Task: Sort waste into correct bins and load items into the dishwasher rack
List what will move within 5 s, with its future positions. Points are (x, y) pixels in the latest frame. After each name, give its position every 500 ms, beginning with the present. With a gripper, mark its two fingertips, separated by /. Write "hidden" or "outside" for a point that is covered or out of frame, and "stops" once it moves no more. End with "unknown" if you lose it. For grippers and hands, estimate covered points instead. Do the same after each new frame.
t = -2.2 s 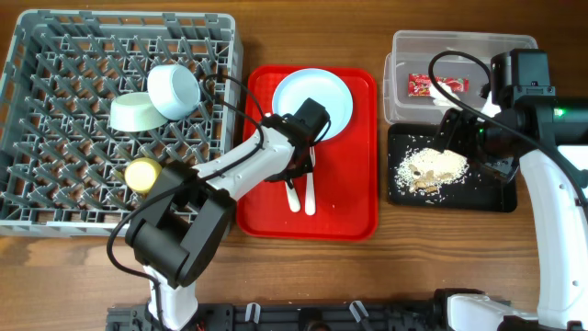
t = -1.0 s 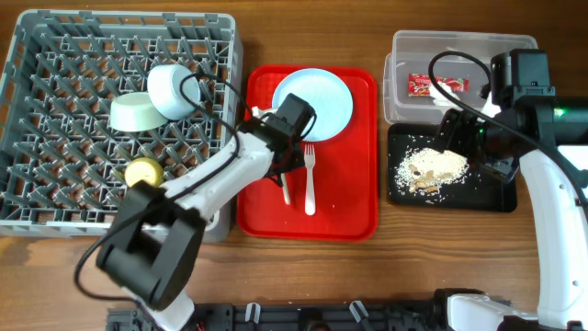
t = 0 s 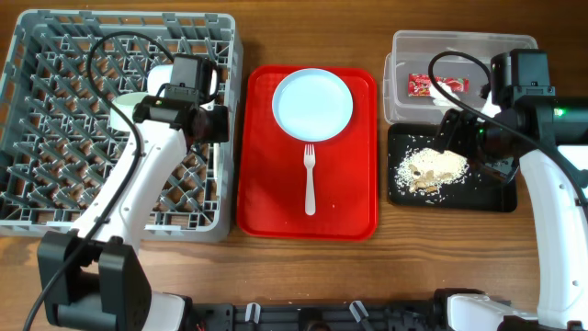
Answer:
white plastic fork: (310, 179) (310, 179) (310, 179) (309, 179) (306, 180) hidden hidden (216, 144) (216, 145) hidden hidden
robot's left gripper: (204, 126)/(217, 126) (263, 130)/(287, 132) (306, 175)/(329, 177) (302, 171)/(317, 173) (308, 173)/(309, 173) (216, 118)/(216, 118) (196, 121)/(208, 119) (204, 113)/(216, 110) (216, 96)/(224, 94) (256, 109)/(261, 108) (245, 106)/(258, 105)

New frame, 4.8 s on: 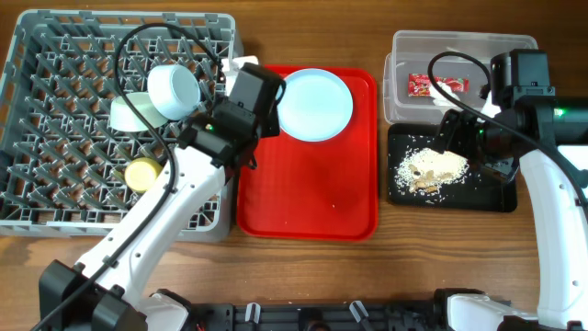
light blue plate: (312, 105) (312, 105) (312, 105) (311, 106) (309, 108) (308, 109) (274, 108) (240, 107) (219, 106) stops
robot's left gripper: (248, 107)/(260, 106) (244, 100)/(275, 100) (321, 77)/(346, 90) (336, 132)/(355, 146) (338, 143)/(338, 143) (339, 122)/(339, 122) (261, 62)/(261, 62) (232, 77)/(232, 77) (190, 78)/(230, 70) (157, 147)/(203, 129) (149, 184)/(201, 175)
robot's right gripper: (437, 143)/(480, 161) (436, 144)/(479, 162) (435, 143)/(479, 160) (435, 142)/(478, 159) (435, 142)/(478, 159) (435, 142)/(478, 159) (435, 142)/(478, 159) (435, 142)/(478, 159) (427, 118)/(472, 132) (417, 113)/(466, 119) (437, 167)/(492, 171)

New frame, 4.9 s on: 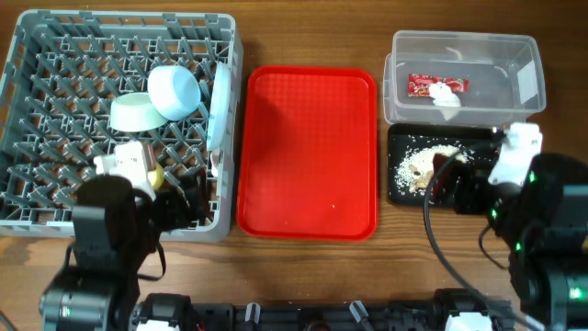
robot's left gripper: (151, 179)/(202, 170) (147, 185)/(199, 177) (147, 184)/(199, 177) (147, 185)/(199, 177) (147, 184)/(199, 176) (147, 184)/(199, 176) (147, 184)/(199, 176) (138, 181)/(190, 172) (140, 170)/(185, 164) (151, 177)/(196, 172) (151, 177)/(197, 172)
robot's right gripper: (436, 158)/(490, 161) (434, 167)/(488, 172) (426, 162)/(477, 168) (443, 127)/(501, 126) (439, 160)/(498, 155) (418, 169)/(468, 165) stops

